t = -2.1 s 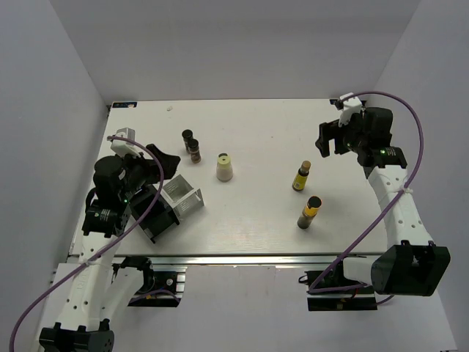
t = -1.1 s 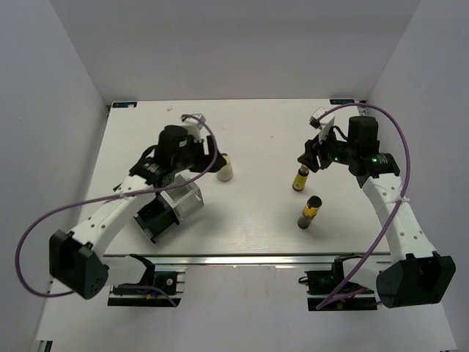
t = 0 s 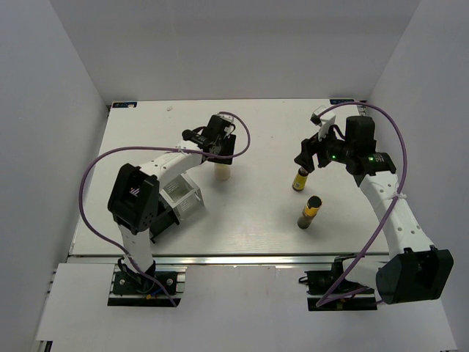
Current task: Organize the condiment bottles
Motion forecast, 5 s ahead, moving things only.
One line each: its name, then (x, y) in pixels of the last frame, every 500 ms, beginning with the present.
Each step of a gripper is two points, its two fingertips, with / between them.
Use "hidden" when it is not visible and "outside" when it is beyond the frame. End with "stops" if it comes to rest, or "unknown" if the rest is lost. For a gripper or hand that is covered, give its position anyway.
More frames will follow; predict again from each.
cream bottle with pale yellow cap: (222, 167) (215, 161) (183, 148) (143, 170) (138, 181) (139, 191) (141, 194) stops
yellow-label sauce bottle with tan cap: (301, 176) (301, 176) (301, 176) (301, 176) (301, 176) (301, 176) (301, 176) (301, 176) (301, 176) (301, 175) (271, 167)
robot's left gripper: (215, 158)/(229, 160) (212, 155)/(225, 156) (172, 139)/(186, 135) (130, 162)/(143, 155) (124, 179)/(137, 172) (125, 184)/(138, 178) (123, 189)/(143, 178) (152, 151)/(169, 144) (168, 158)/(184, 153) (168, 159)/(185, 155) (160, 145)/(178, 141)
robot's right gripper: (295, 159)/(311, 147) (298, 157)/(310, 148) (303, 154)/(303, 154) (303, 154)/(303, 154) (303, 155)/(303, 155) (299, 159)/(306, 153) (297, 162)/(308, 152) (301, 163)/(320, 153) (300, 169)/(315, 161) (303, 166)/(309, 162) (275, 153)/(279, 146)

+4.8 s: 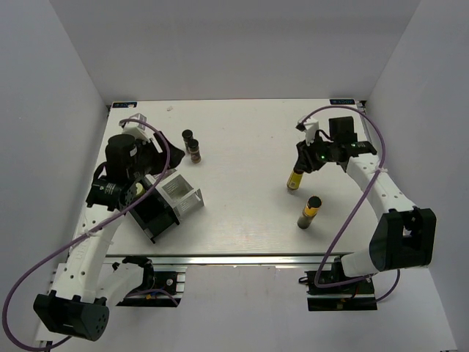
yellow-label sauce bottle with tan cap: (297, 175) (238, 157) (189, 152) (160, 156) (161, 156) (162, 165) (162, 171) stops
robot's left gripper: (166, 156)/(183, 152) (147, 139)/(166, 134) (132, 150)/(152, 144) (128, 161)/(147, 153) (129, 166)/(148, 158) (129, 169)/(148, 161) (130, 171)/(149, 163) (145, 160)/(155, 156) (183, 157)/(199, 153) (187, 152)/(204, 150) (186, 145)/(202, 143)
robot's right gripper: (295, 165)/(301, 161) (233, 145)/(236, 138) (180, 141)/(183, 134) (150, 147)/(153, 139) (154, 148)/(157, 141) (154, 165)/(156, 158) (153, 172)/(158, 157) (159, 153)/(164, 139) (259, 116)/(271, 105) (281, 138)/(294, 130) (282, 139)/(295, 131)

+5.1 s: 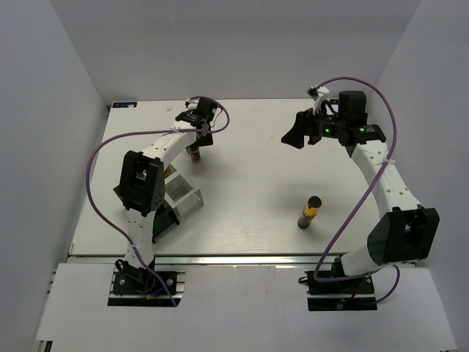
reddish spice jar with black cap: (194, 151) (193, 150) (194, 142) (169, 165) (157, 196) (153, 201) (150, 204) stops
robot's left gripper: (186, 146)/(201, 144) (186, 144)/(196, 143) (183, 138)/(195, 136) (157, 158)/(169, 154) (147, 190)/(160, 185) (136, 202)/(149, 198) (140, 203)/(152, 199) (140, 198)/(152, 194) (140, 196)/(152, 191) stops
robot's right gripper: (282, 139)/(295, 131) (282, 142)/(295, 135) (289, 141)/(289, 141) (289, 143)/(289, 143) (288, 143)/(289, 143) (288, 145)/(289, 145) (288, 148)/(289, 147) stops

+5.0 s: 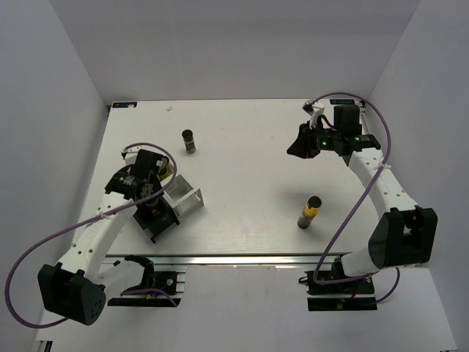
robot's left gripper: (143, 196)/(155, 192) (148, 197)/(160, 193) (149, 200)/(163, 195) (151, 200)/(164, 196) (150, 201)/(158, 198) (152, 203)/(155, 202) (167, 145)/(187, 140) (182, 131)/(202, 128) (178, 131)/(197, 130) (181, 138)/(197, 136) (183, 138)/(193, 137)

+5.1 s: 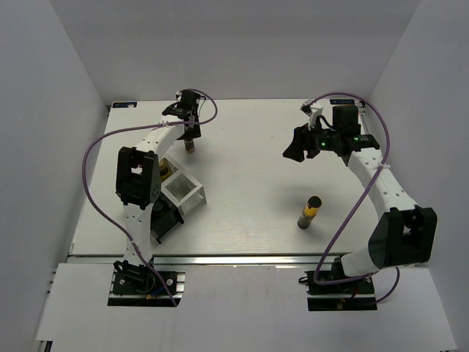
dark spice jar with black cap: (189, 142) (190, 120) (182, 153) (172, 191) (162, 198) (155, 203) (148, 207) stops
robot's left gripper: (183, 138)/(193, 137) (183, 117)/(194, 115) (169, 150)/(182, 147) (163, 188)/(175, 184) (152, 193)/(165, 189) (147, 199)/(160, 195) (137, 202)/(150, 198) (137, 204)/(150, 201) (140, 203)/(153, 200) stops
robot's right gripper: (284, 153)/(294, 147) (288, 151)/(290, 150) (289, 150)/(289, 150) (289, 150)/(289, 150) (289, 152)/(289, 152) stops

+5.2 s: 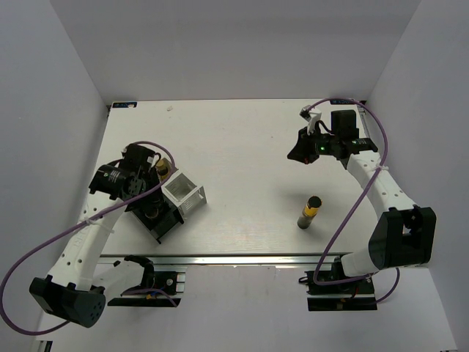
dark spice jar with black cap: (150, 210) (156, 218) stops
orange-neck bottle with black cap: (309, 213) (309, 213) (309, 213) (309, 213) (307, 212) (297, 202) (233, 167) (198, 169) (184, 181) (185, 187) (184, 190)
robot's left gripper: (138, 206)/(157, 202) (149, 196)/(150, 196) (161, 170)/(180, 165) (167, 169)/(185, 166) (165, 169)/(184, 166) (157, 163)/(177, 159) (141, 157)/(162, 153) (130, 165)/(150, 159) (124, 174)/(145, 168) (124, 178)/(144, 171) (126, 179)/(147, 172)
robot's right gripper: (288, 155)/(288, 155) (282, 163)/(292, 153) (294, 189)/(306, 172) (304, 211)/(315, 193) (308, 211)/(314, 201) (299, 202)/(304, 191) (237, 161)/(241, 150) (195, 166)/(197, 154) (185, 176)/(187, 164) (186, 185)/(187, 173) (183, 191)/(185, 173)

